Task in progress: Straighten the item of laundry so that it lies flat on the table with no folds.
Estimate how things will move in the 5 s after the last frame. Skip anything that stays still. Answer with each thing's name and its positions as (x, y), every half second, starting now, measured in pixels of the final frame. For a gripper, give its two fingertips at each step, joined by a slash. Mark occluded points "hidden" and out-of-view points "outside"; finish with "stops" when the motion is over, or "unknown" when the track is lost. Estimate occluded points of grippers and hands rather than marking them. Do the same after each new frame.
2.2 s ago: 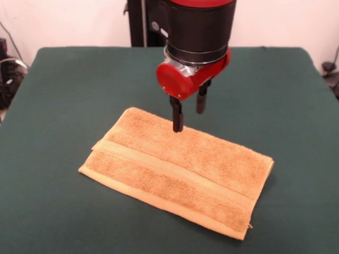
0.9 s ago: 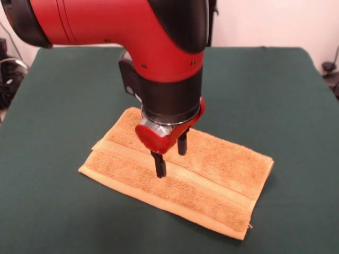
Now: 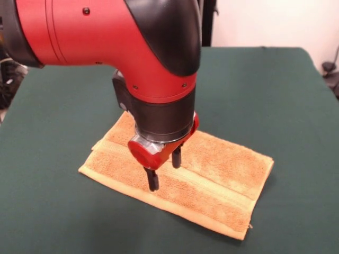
gripper: (177, 168)/(160, 185) (171, 175)/(155, 192) (170, 175)/(154, 192) (168, 176)/(153, 193) (169, 177)/(153, 194) (170, 179)/(155, 195) (163, 188)/(148, 205) (152, 196)/(134, 213) (152, 199)/(135, 215) (152, 199)/(135, 215) (150, 198)/(132, 215)

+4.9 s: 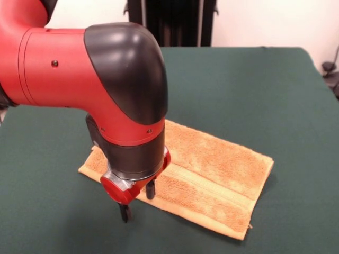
gripper: (151, 199)/(134, 215) (145, 197)/(126, 213) (141, 193)/(121, 210) (145, 188)/(127, 205) (150, 185)/(132, 202) (150, 192)/(132, 209) (149, 197)/(131, 213) (151, 197)/(133, 214) (148, 198)/(131, 214) (152, 198)/(136, 214) (157, 194)/(142, 210)

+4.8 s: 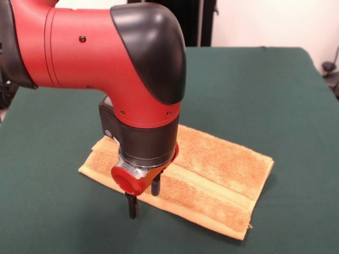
gripper: (156, 195)/(141, 211) (158, 194)/(143, 210) (158, 198)/(143, 215) (158, 199)/(143, 215) (159, 199)/(145, 215) stops

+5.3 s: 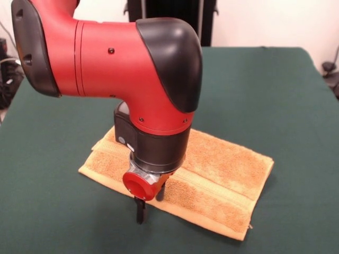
gripper: (161, 200)/(147, 216) (160, 200)/(145, 216) (160, 200)/(144, 216) (160, 200)/(144, 216) (159, 203)/(154, 208) (155, 206)/(155, 206) (155, 207)/(155, 207) (155, 206)/(155, 206) (155, 206)/(155, 206) (155, 205)/(155, 205) (159, 191)/(159, 191)

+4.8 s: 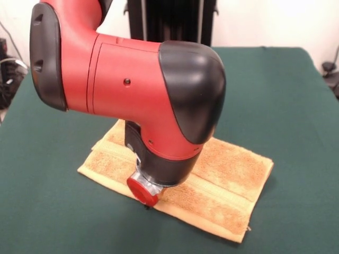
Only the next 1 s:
orange towel: (177, 173) (179, 167) (180, 162)
gripper: (155, 201)/(155, 201) (160, 182)/(160, 182) (162, 164)/(162, 164)

